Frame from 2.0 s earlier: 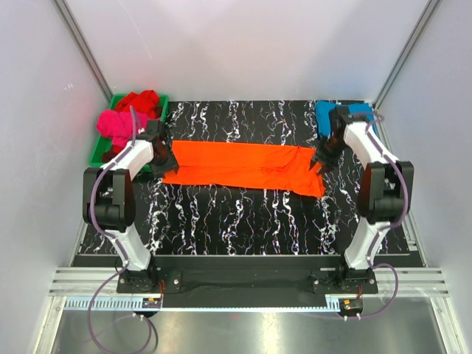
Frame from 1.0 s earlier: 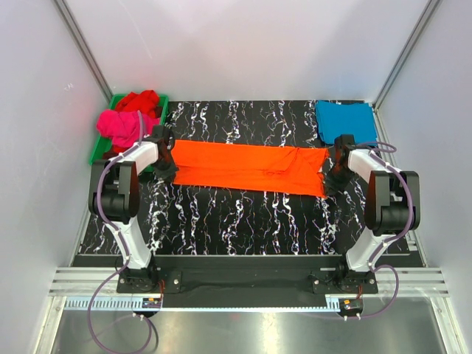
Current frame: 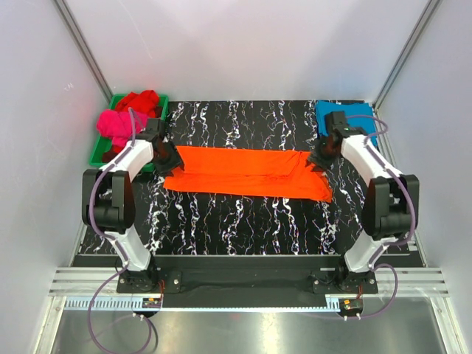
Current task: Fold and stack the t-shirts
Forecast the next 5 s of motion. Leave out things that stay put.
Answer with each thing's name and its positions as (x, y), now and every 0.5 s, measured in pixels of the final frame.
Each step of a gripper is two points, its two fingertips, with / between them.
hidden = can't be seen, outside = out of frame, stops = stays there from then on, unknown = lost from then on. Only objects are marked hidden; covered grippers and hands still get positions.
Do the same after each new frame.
robot's right gripper: (307, 167)/(312, 170) (291, 165)/(298, 171) (284, 163)/(291, 169) (278, 155)/(284, 160) (282, 160)/(286, 162) (283, 169)/(289, 173) (280, 159)/(280, 159) (272, 151)/(278, 155) (281, 165)/(285, 168) (281, 167)/(286, 171) (283, 162)/(283, 162)

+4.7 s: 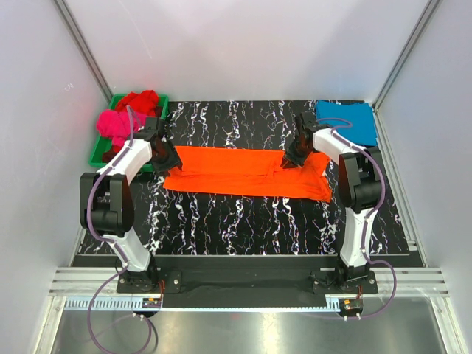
robot's right gripper: (283, 166)/(284, 167) (281, 158)/(281, 158) (280, 162)/(285, 166) (280, 164)/(280, 164) (277, 160)/(280, 162) (279, 164)/(282, 167) (279, 166)/(279, 166) (272, 161)/(272, 161) (269, 154)/(273, 156) (294, 155)/(294, 155) (284, 149)/(286, 150)

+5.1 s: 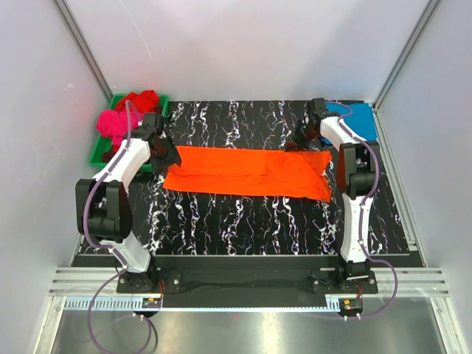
robot's left gripper: (168, 170)/(179, 165) (170, 170)/(182, 165) (173, 182)/(184, 177) (170, 182)/(181, 177) (168, 182)/(179, 177) (165, 185)/(177, 180) (165, 188)/(176, 183) (161, 195)/(174, 189) (165, 193)/(178, 186) (165, 198)/(178, 192) (164, 201)/(178, 194)
robot's right gripper: (284, 150)/(285, 151) (279, 151)/(279, 151) (263, 161)/(264, 162) (262, 149)/(264, 150) (271, 161)/(271, 161) (273, 164)/(273, 164) (271, 162)/(273, 164) (307, 160)/(312, 164) (327, 195)/(327, 195) (331, 199)/(331, 199) (341, 196)/(342, 196)

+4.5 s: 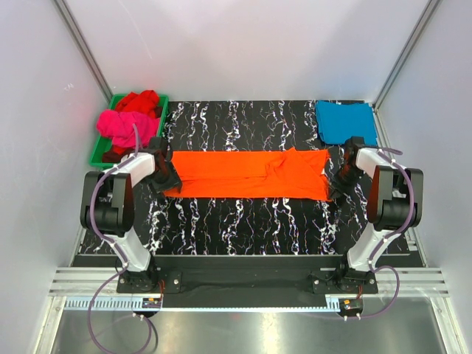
orange t-shirt: (249, 174) (256, 175) (263, 176) (270, 176) (270, 176) (270, 176) (270, 176) (270, 176) (262, 182) (242, 193) (236, 186)
robot's left gripper: (165, 198)/(178, 192) (164, 200)/(178, 194) (173, 173)/(188, 168) (179, 171)/(190, 169) (177, 185)/(177, 185) (179, 166)/(189, 164) (184, 170)/(196, 169) (188, 168)/(192, 168) (183, 180)/(183, 180) (162, 206)/(162, 206) (171, 218)/(171, 218)
robot's right gripper: (330, 199)/(330, 199) (340, 196)/(341, 196) (354, 186)/(358, 188) (343, 171)/(350, 176) (325, 180)/(330, 185) (318, 176)/(324, 180) (319, 175)/(326, 180) (321, 173)/(327, 178) (321, 181)/(325, 184) (307, 193)/(310, 195) (297, 157)/(301, 159)

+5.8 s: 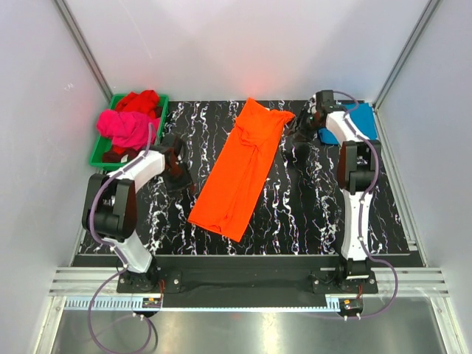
orange t-shirt: (241, 170) (243, 173) (245, 174) (247, 175) (247, 175) (247, 175) (247, 174) (249, 175) (253, 177) (257, 180) (257, 180)
robot's left gripper: (182, 197)/(192, 193) (187, 216)/(194, 213) (199, 230)/(201, 229) (206, 204)/(214, 201) (239, 219)/(248, 223) (245, 226)/(256, 233) (248, 233)/(255, 238) (255, 238)/(255, 238) (259, 241)/(259, 241) (271, 238)/(277, 242) (245, 194)/(256, 198)
robot's right gripper: (285, 136)/(293, 141) (270, 150)/(274, 153) (278, 154)/(280, 155) (284, 135)/(294, 141) (288, 125)/(293, 130) (291, 115)/(295, 120) (289, 115)/(293, 120) (290, 118)/(290, 118) (291, 114)/(291, 114) (295, 107)/(299, 112) (308, 114)/(314, 121)

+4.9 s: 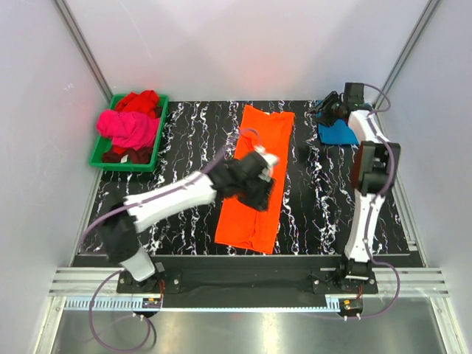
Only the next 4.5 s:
robot's left gripper: (256, 203)/(267, 208) (202, 224)/(214, 225) (210, 234)/(222, 234) (214, 238)/(219, 237) (213, 238)/(215, 238) (210, 238)/(220, 238) (222, 234)/(231, 233) (247, 239)/(256, 240) (241, 245)/(253, 247) (212, 242)/(225, 241)
robot's right gripper: (308, 113)/(313, 120) (280, 196)/(290, 202) (273, 231)/(285, 237) (266, 242)/(276, 247) (279, 245)/(279, 245) (282, 245)/(289, 249) (262, 237)/(262, 237) (262, 240)/(265, 242) (274, 245)/(284, 251) (279, 251)/(287, 256)

